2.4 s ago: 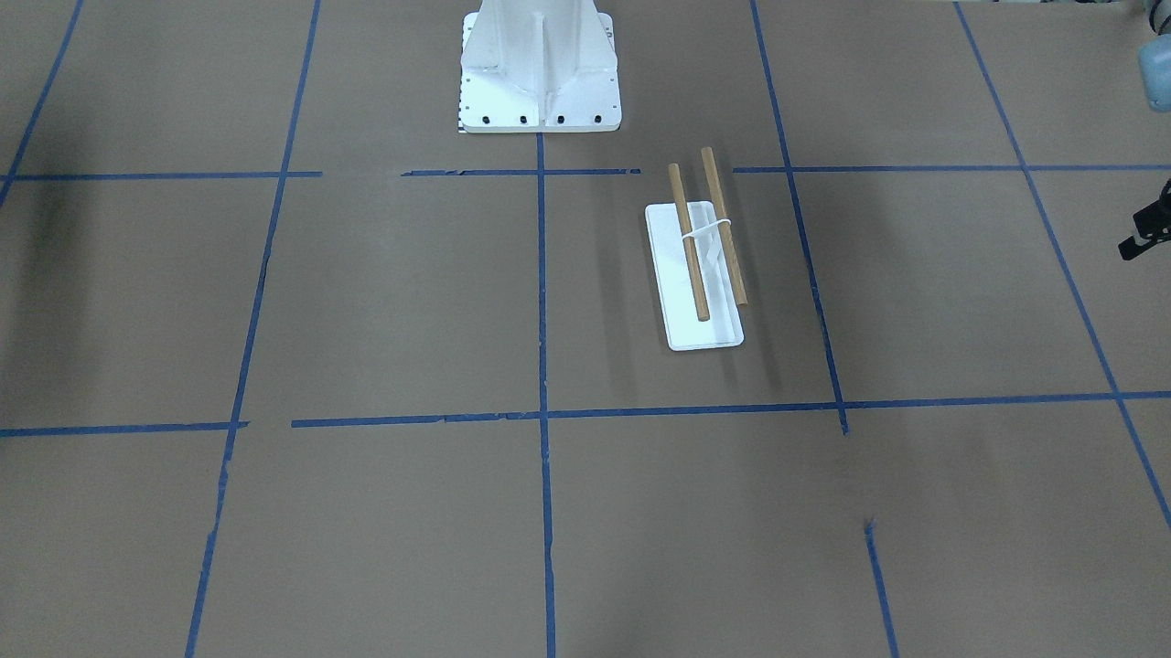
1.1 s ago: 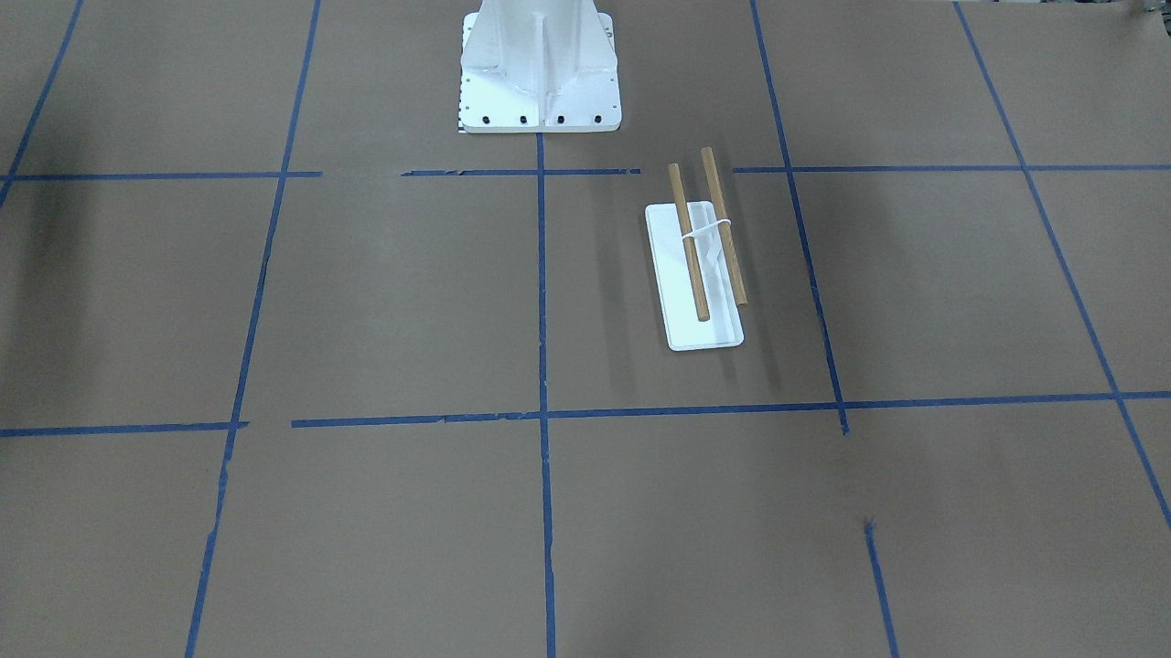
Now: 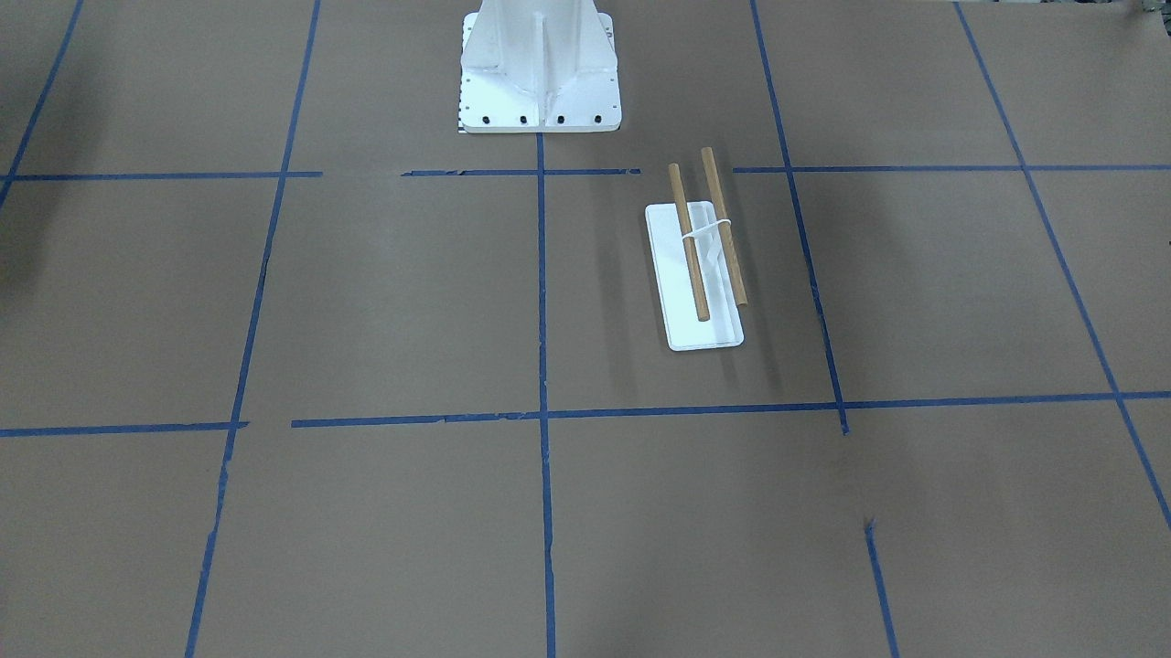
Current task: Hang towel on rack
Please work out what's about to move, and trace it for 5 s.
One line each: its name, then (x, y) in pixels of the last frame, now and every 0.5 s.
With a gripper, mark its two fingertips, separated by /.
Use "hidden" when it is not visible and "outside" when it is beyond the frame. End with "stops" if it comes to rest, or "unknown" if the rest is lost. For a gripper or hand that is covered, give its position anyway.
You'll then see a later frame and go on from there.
purple towel: hidden hidden hidden hidden hidden hidden hidden (71, 273) (186, 263) (318, 261) (407, 249)
robot's left gripper: outside outside outside outside outside outside outside/(1149, 243) (1133, 276)/(1069, 251) (1013, 285)/(958, 266) (862, 283)/(811, 278) (694, 253)/(643, 266)
robot's right gripper: outside outside outside outside outside outside outside outside (42, 176)/(42, 176) (244, 169)/(243, 169) (357, 150)/(356, 151)

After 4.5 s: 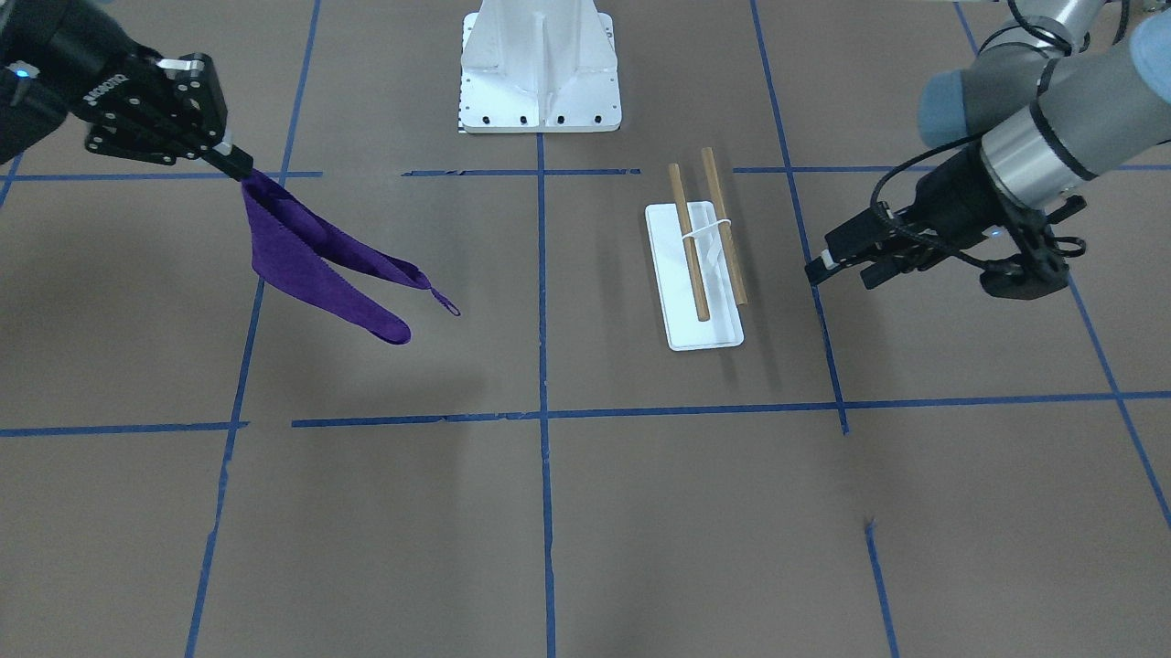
purple towel: (320, 261) (408, 248) (438, 234) (456, 219) (456, 208) (458, 202) (468, 216) (479, 229) (498, 241) (583, 240) (668, 238)
robot's left gripper: (859, 283)/(808, 278) (691, 252)/(641, 266) (601, 246)/(552, 269) (561, 246)/(519, 275) (533, 242)/(497, 270) (524, 250)/(503, 266) (515, 257)/(514, 257) (511, 243)/(510, 243) (539, 172)/(539, 173) (677, 163)/(676, 163) (793, 193)/(792, 193)
robot's right gripper: (246, 169)/(245, 169) (358, 150)/(357, 150) (409, 124)/(408, 125) (426, 112)/(426, 113) (431, 99)/(430, 100) (425, 82)/(424, 83) (412, 72)/(411, 73) (360, 83)/(326, 107) (301, 101)/(228, 146) (250, 140)/(177, 180) (237, 150)/(163, 188)

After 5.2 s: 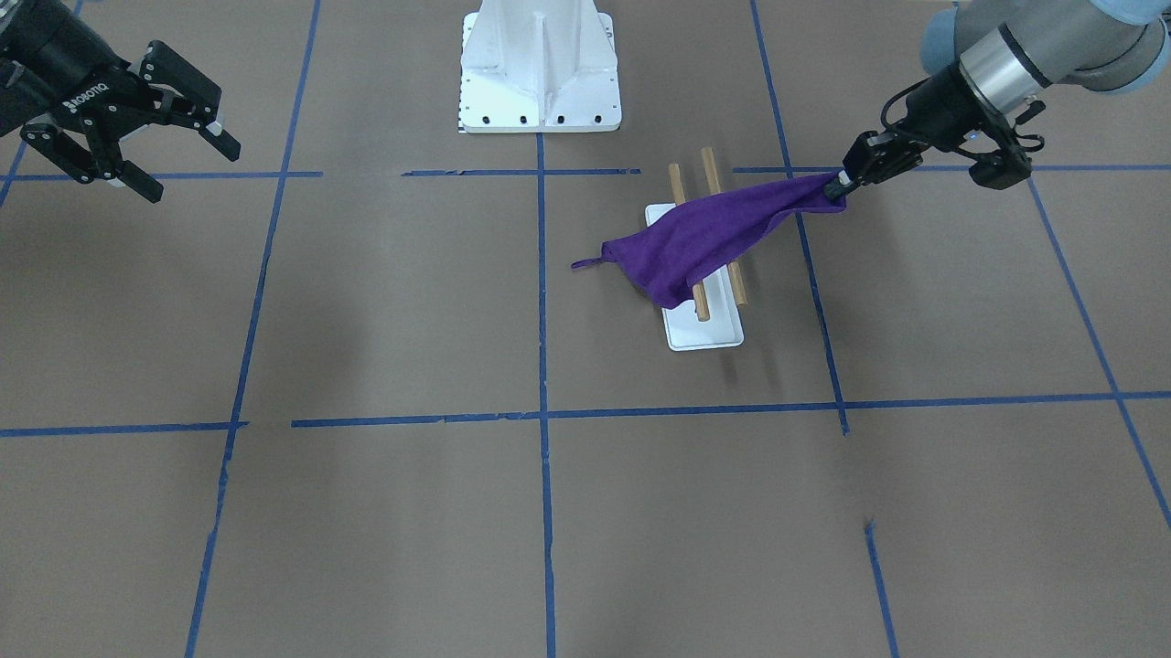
robot's left gripper: (827, 198)/(826, 197) (863, 213)/(856, 213) (890, 224)/(861, 222) (990, 271)/(945, 254) outside/(1120, 284) outside outside outside outside stops
robot's right gripper: (231, 154)/(157, 192) (219, 161)/(145, 197) (162, 191)/(86, 218) outside outside outside outside outside outside outside outside

